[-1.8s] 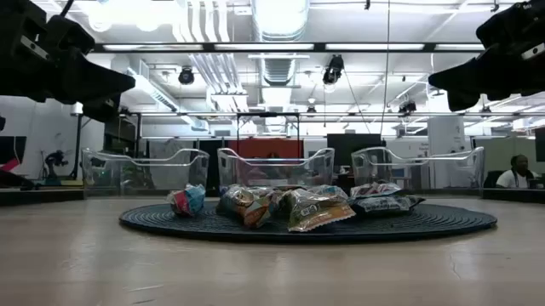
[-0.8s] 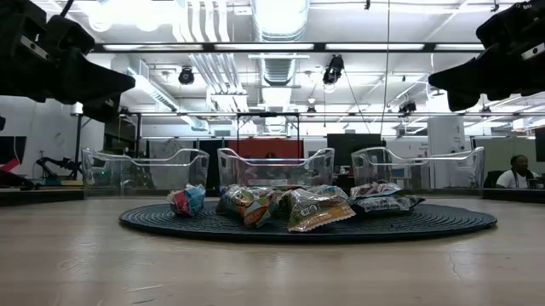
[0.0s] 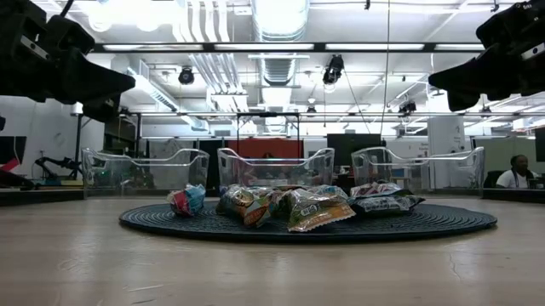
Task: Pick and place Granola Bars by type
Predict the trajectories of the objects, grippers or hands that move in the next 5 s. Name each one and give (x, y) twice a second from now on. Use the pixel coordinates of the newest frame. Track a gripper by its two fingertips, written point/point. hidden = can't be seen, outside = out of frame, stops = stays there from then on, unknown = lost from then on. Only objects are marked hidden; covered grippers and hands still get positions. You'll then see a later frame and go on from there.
robot's left gripper: (133, 94)/(133, 94) (133, 94)/(133, 94) (133, 94)/(133, 94) (134, 95)/(133, 95) (140, 39)/(140, 39) (133, 7)/(133, 7) outside outside outside outside outside
robot's right gripper: (429, 82)/(429, 82) (429, 82)/(429, 82) (429, 82)/(429, 82) (429, 82)/(429, 82) (428, 44)/(428, 45) (428, 16)/(428, 16) outside outside outside outside outside

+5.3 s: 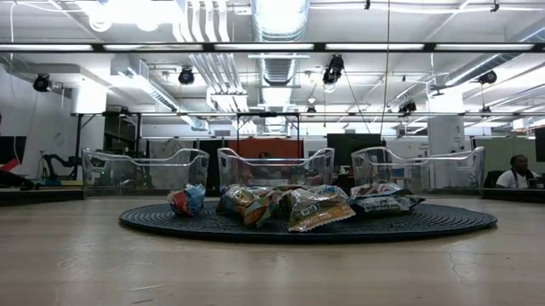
robot's right gripper: outside outside outside outside outside outside (366, 4)/(366, 4) (388, 20)/(388, 20) (386, 39)/(386, 39) (382, 69)/(382, 69) (386, 92)/(386, 92)

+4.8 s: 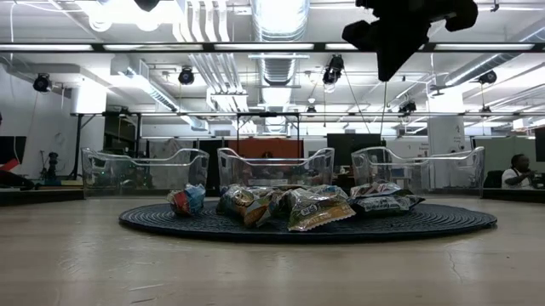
robot's right gripper: (384, 82)/(384, 82) (392, 112)/(392, 112) (401, 141)/(400, 141) (399, 145)/(386, 144) (404, 150)/(379, 147) (397, 158)/(372, 153) (401, 185)/(375, 182) (402, 199)/(379, 197) (404, 205)/(383, 203) (406, 207)/(386, 205) (403, 207)/(392, 206)

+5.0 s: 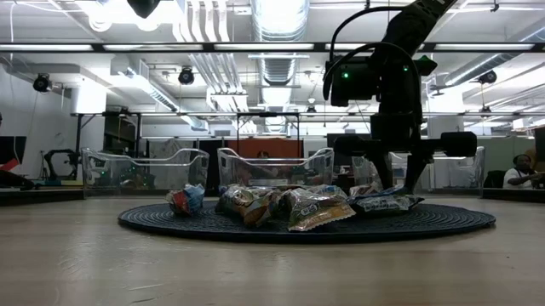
red, white and blue wrapped granola bar: (390, 193) (387, 190) (371, 167) (316, 99) (287, 61) (260, 30) (246, 32) (231, 35) (215, 45) (205, 72) (200, 99)
robot's left gripper: outside outside outside outside (176, 2)/(176, 1) outside outside outside outside stops
robot's right gripper: (403, 207)/(392, 206) (396, 203)/(388, 202) (376, 170)/(370, 170) (322, 111)/(319, 111) (286, 60)/(285, 61) (266, 44)/(267, 46) (255, 27)/(257, 30) (234, 43)/(236, 46) (208, 46)/(210, 49) (199, 80)/(201, 83) (193, 100)/(195, 104)

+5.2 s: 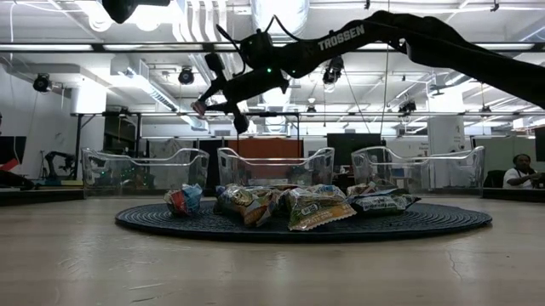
red, white and blue wrapped granola bar: (198, 108) (199, 114) (197, 116) (191, 106) (190, 109) (195, 115) (199, 119) (194, 109) (192, 105) (192, 109) (192, 112)
robot's right gripper: (194, 104)/(196, 108) (195, 115)/(197, 119) (194, 115)/(196, 119) (184, 99)/(186, 103) (186, 106)/(187, 110) (190, 116)/(192, 120) (194, 118)/(196, 122) (190, 107)/(191, 111) (189, 106)/(190, 110) (189, 112)/(190, 116) (187, 111)/(188, 115)

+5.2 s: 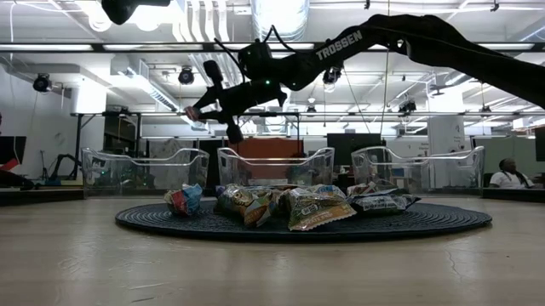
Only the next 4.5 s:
red, white and blue wrapped granola bar: (192, 114) (192, 114) (192, 114) (192, 114) (192, 115) (193, 115) (194, 115) (195, 116) (199, 120) (200, 125)

